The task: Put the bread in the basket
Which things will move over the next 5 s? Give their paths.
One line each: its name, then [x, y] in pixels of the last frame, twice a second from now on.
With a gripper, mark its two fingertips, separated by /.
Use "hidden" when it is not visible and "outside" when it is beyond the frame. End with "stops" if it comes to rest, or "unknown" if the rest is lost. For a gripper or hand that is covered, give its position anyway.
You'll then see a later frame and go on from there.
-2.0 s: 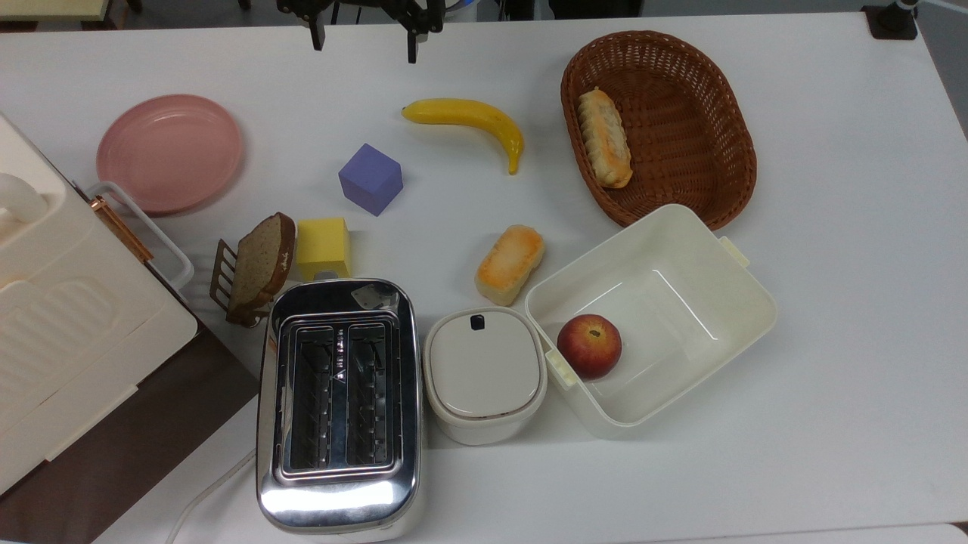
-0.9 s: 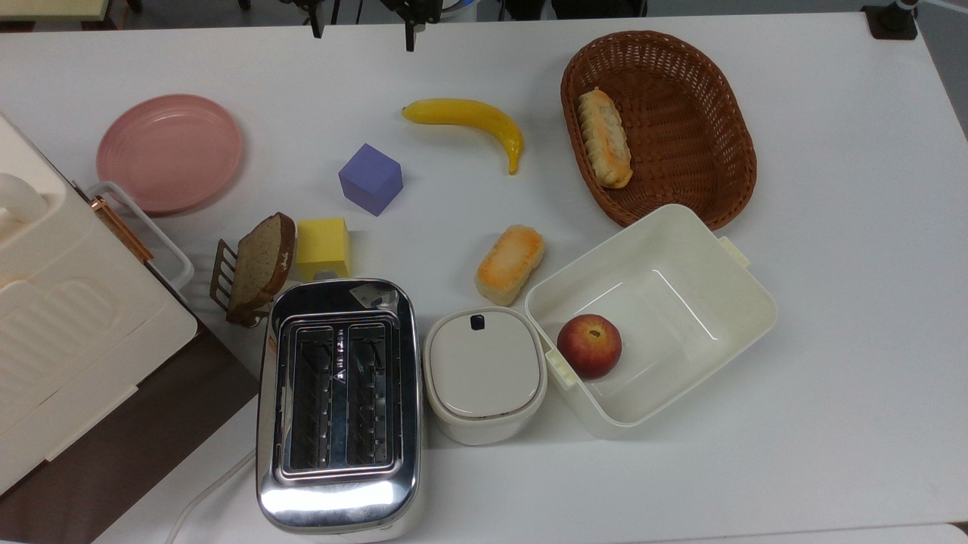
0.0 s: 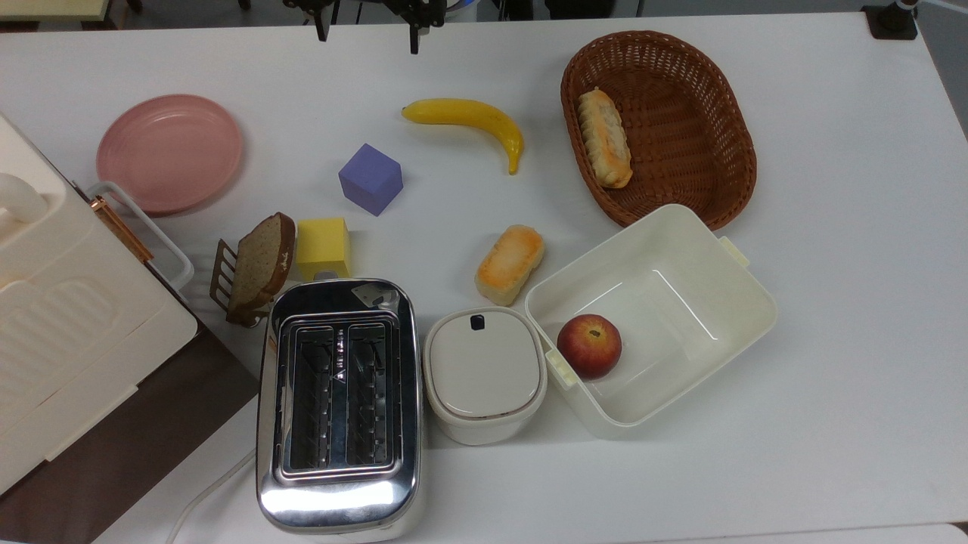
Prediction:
gripper: [328, 36]/[411, 47] [372, 62]/[450, 73] [411, 116]/[481, 135] [470, 197]/[532, 221] [482, 218]/[544, 242] [480, 223]/[541, 247] [474, 228]/[535, 252] [474, 239]/[535, 261] [472, 250]/[533, 272] [479, 259]/[522, 274] [496, 268]/[505, 271]

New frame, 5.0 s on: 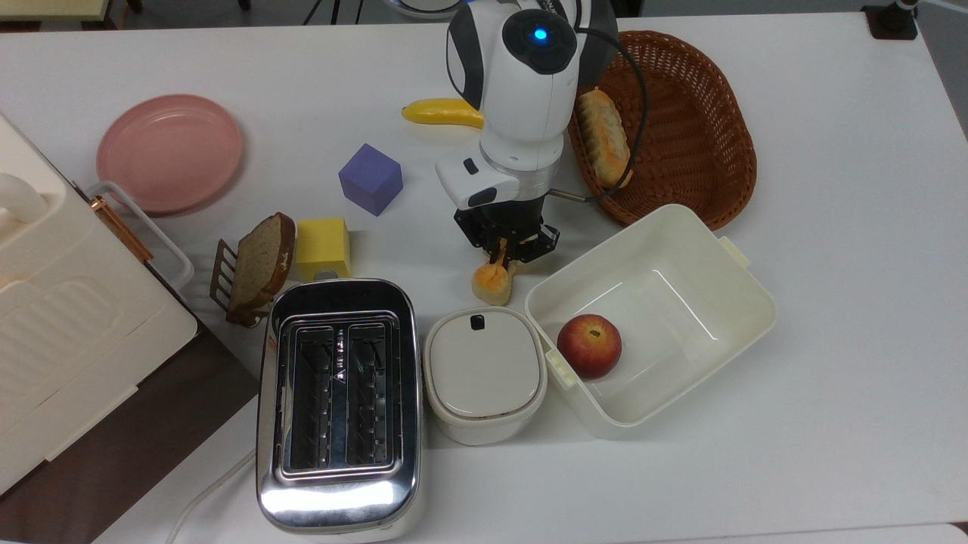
golden bread roll: [499, 264] [493, 239] [492, 165] [563, 132] [658, 89] [656, 153] [681, 161] [693, 165] stops
gripper: [496, 268]/[504, 271] [489, 240]/[498, 243] [485, 168]/[495, 171] [557, 136]/[567, 138] [652, 94]/[662, 94] [651, 83]/[697, 83] [639, 79]/[708, 79] [516, 86]/[590, 105] [286, 39]/[365, 74] [274, 2]/[353, 29] [319, 19]/[400, 40]

